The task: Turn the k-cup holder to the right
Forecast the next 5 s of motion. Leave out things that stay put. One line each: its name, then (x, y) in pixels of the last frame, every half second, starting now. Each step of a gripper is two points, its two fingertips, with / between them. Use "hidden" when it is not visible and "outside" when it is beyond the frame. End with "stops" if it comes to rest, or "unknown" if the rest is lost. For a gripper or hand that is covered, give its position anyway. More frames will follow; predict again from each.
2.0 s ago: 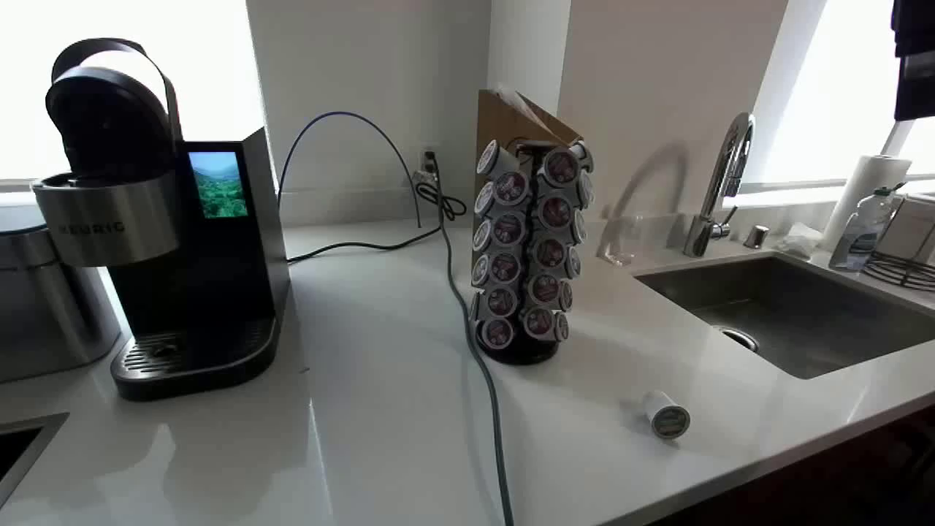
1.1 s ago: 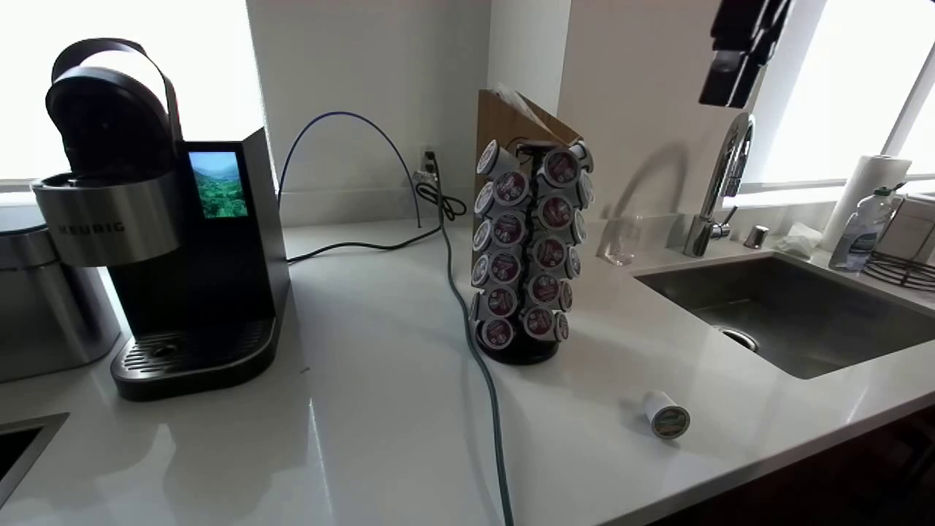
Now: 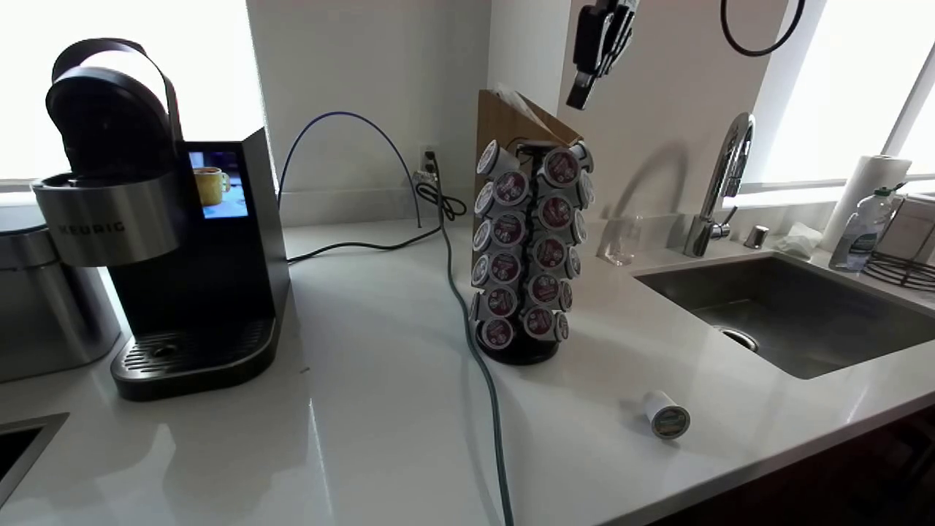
gripper: (576, 108)/(576, 108) (555, 106)/(554, 106) (531, 126)/(531, 126) (533, 132)/(533, 132) (535, 137)/(535, 137) (536, 138)/(536, 138) (538, 138)/(538, 138) (543, 138)/(543, 139) (546, 139)/(546, 139) (551, 140)/(551, 141) (553, 142)/(553, 142)

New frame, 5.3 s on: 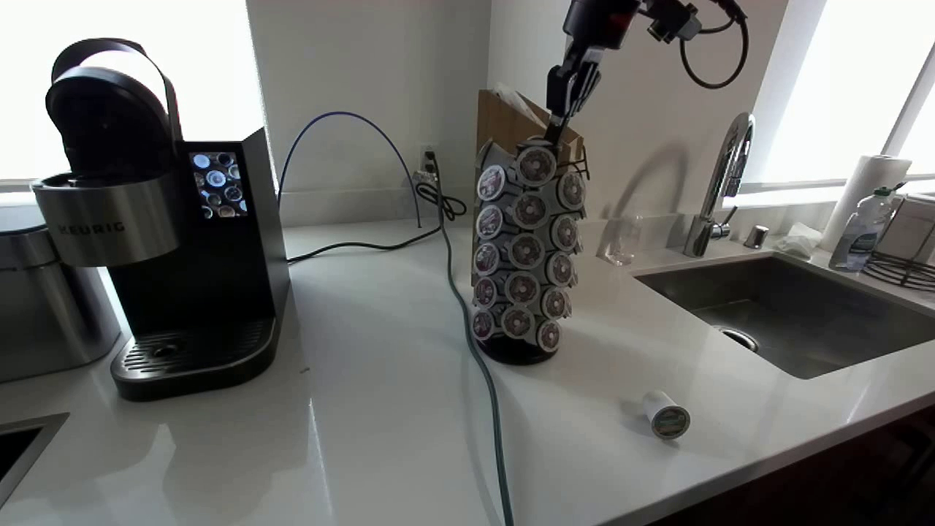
gripper: (552, 142)/(552, 142) (547, 143)/(547, 143) (544, 143)/(544, 143) (544, 143)/(543, 143) (543, 143)/(543, 143) (541, 143)/(541, 143) (540, 143)/(540, 143) (537, 134)/(536, 134) (554, 105)/(549, 105) (661, 63)/(640, 65) (752, 57)/(710, 59)

